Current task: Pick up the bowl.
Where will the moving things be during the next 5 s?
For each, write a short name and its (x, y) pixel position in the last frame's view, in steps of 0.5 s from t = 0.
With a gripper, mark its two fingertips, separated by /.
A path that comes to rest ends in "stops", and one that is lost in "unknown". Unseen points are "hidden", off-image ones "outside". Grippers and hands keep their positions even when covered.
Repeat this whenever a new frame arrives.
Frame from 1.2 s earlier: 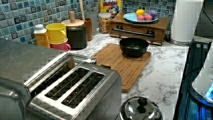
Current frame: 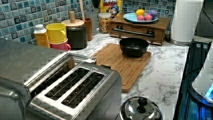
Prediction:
black robot gripper: (95, 8)/(98, 9) (110, 14)/(116, 14) (122, 20)/(130, 19) (129, 24)/(138, 23) (134, 26)/(142, 25) (141, 32)/(148, 31) (142, 37)/(149, 36) (141, 41)/(148, 40) (144, 45)/(149, 44) (145, 45)/(147, 44) (142, 44)/(144, 44)

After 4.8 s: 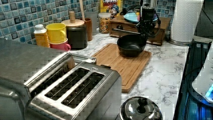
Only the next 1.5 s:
black bowl: (131, 45) (128, 44) (114, 32) (95, 17)
black robot gripper: (143, 43)/(145, 43) (139, 42)/(141, 42) (126, 30)/(127, 30) (107, 14)/(109, 14)

